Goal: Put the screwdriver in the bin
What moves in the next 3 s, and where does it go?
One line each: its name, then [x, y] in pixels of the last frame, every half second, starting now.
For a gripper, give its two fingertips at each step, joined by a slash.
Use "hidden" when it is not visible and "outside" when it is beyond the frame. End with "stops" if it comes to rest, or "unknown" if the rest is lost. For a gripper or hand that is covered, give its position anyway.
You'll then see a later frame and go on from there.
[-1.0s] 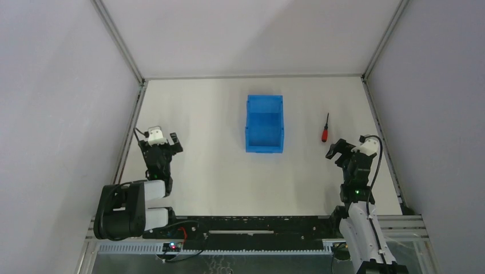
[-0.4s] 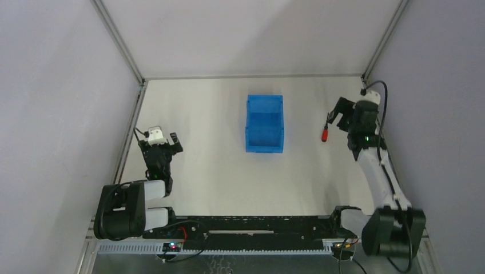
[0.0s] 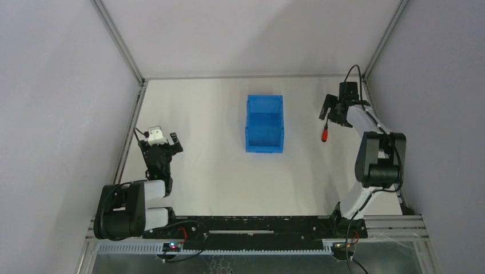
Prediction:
red-handled screwdriver: [326, 129] [326, 129] [311, 123] [284, 112] [269, 115] [269, 121] [268, 126]
right gripper: [321, 118]/[343, 125] [324, 127]/[332, 129] [310, 124]/[314, 124] [283, 114]/[288, 114] [267, 116]/[274, 115] [263, 120]/[275, 118] [260, 121]/[277, 120]

